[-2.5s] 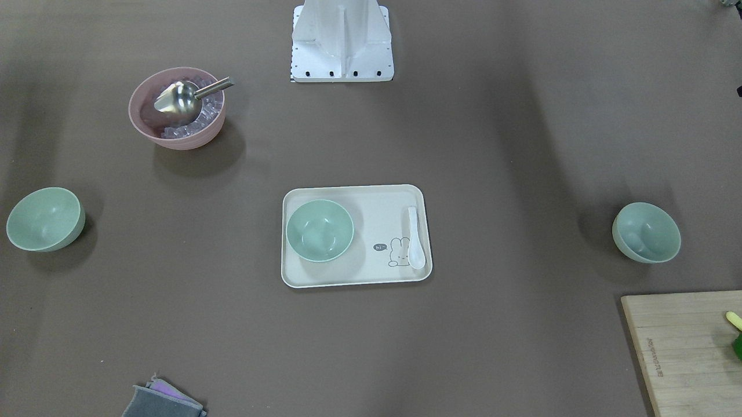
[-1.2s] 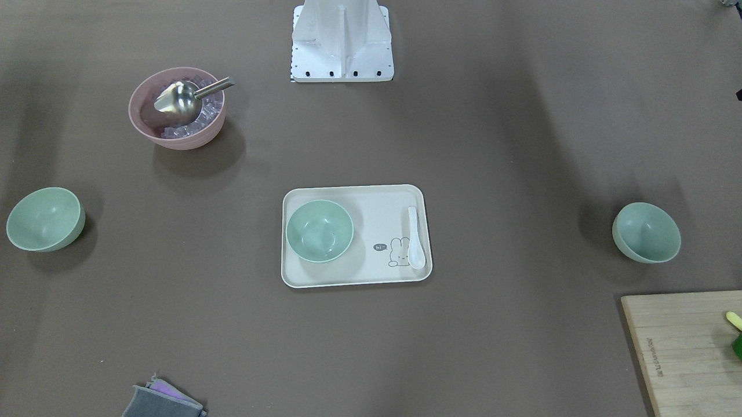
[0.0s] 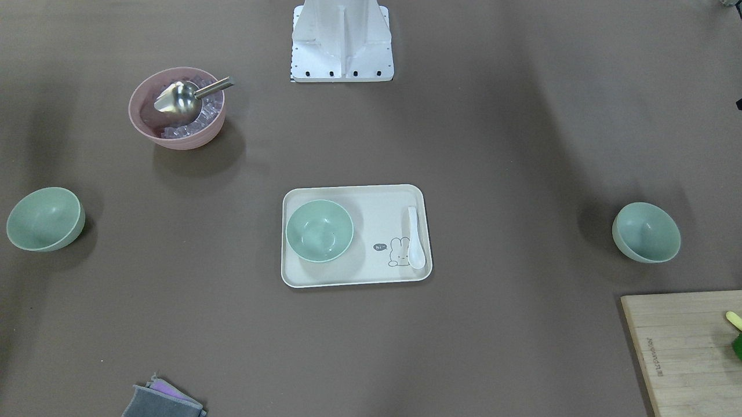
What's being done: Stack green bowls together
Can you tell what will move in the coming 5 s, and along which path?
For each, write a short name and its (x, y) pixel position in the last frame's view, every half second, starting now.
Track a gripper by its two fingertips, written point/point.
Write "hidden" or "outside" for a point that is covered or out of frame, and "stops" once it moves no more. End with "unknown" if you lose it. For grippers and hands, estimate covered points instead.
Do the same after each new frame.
green bowl: (45, 219) (45, 219) (45, 219) (49, 219) (73, 220) (143, 211) (218, 203) (271, 197) (291, 194) (302, 204) (313, 214)
green bowl: (646, 233) (646, 233) (646, 233) (646, 233) (646, 233) (646, 233) (646, 233) (646, 233) (644, 232) (600, 221) (556, 209)
robot's left gripper: outside outside outside outside outside outside/(707, 147) (711, 203)/(679, 200) (697, 219)/(669, 217) (684, 223)/(672, 223) (667, 231)/(666, 231) (599, 213)/(598, 213)
robot's right gripper: outside (19, 207)/outside (35, 217)/outside (37, 219)/(16, 223) (47, 224)/(46, 224) (126, 214)/(124, 214) (209, 203)/(207, 203) (247, 195)/(245, 195) (271, 191)/(269, 191) (282, 201)/(280, 201) (289, 214)/(287, 214)

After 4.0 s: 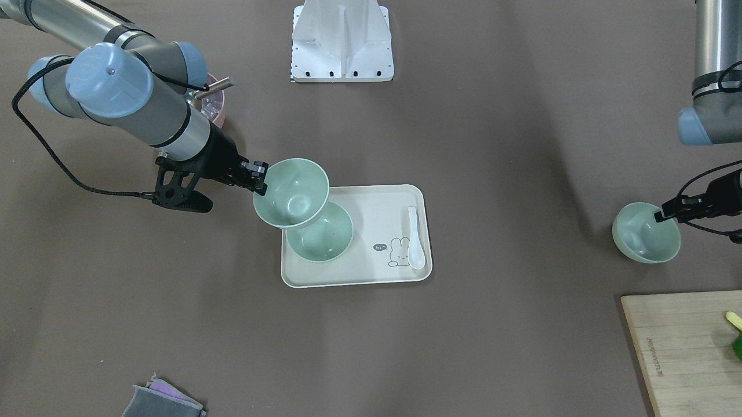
green bowl: (291, 193) (302, 203) (313, 213) (318, 221) (318, 226) stops
green bowl: (646, 233) (602, 221) (558, 209) (501, 197) (433, 185) (383, 185) (344, 193) (310, 202) (313, 220) (317, 224) (319, 224)
robot's left gripper: (685, 223)/(671, 222) (668, 231)/(667, 231) (602, 214)/(601, 215) (547, 188)/(545, 188) (474, 174)/(473, 175) (395, 178)/(394, 178) (349, 186)/(347, 186) (343, 196)/(341, 196) (347, 208)/(345, 208) (368, 210)/(338, 214) (512, 196)/(473, 192)
robot's right gripper: (271, 191)/(269, 191) (281, 200)/(279, 200) (289, 214)/(287, 214) (290, 216)/(288, 216) (296, 216)/(269, 212) (208, 211)/(170, 207) (123, 211)/(88, 209) (95, 212)/(60, 210) (92, 210)/(57, 209) (90, 210)/(55, 209) (54, 210)/(16, 211)

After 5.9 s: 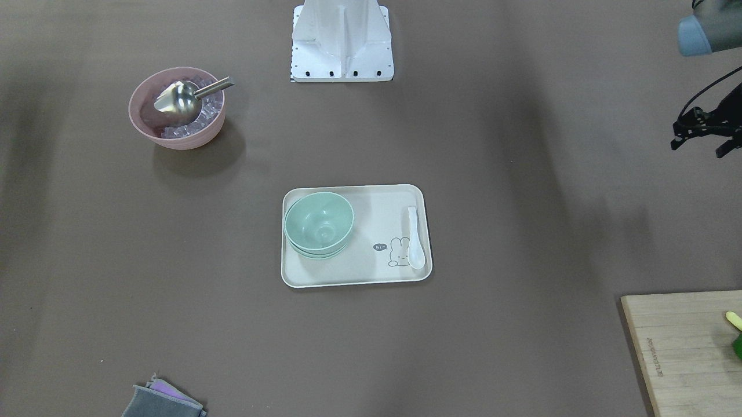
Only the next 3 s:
robot's left gripper: outside/(710, 146) outside/(733, 130) outside/(737, 110) outside outside stops

